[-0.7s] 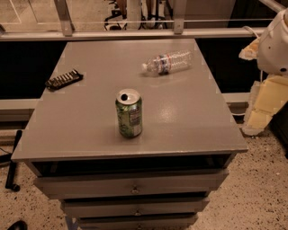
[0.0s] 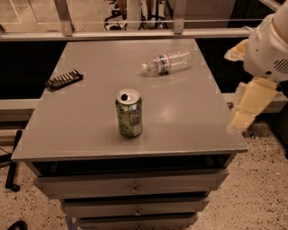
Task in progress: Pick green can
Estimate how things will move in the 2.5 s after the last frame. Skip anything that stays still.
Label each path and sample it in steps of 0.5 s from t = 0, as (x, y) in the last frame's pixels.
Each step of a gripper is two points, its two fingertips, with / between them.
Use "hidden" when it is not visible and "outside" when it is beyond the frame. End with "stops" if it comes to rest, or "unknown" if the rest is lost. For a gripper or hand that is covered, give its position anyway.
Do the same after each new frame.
robot gripper: (232, 130)/(225, 57) (177, 131)/(177, 65) (148, 137)/(150, 77) (128, 140)/(133, 87) (119, 129)/(129, 90) (114, 121)/(126, 92)

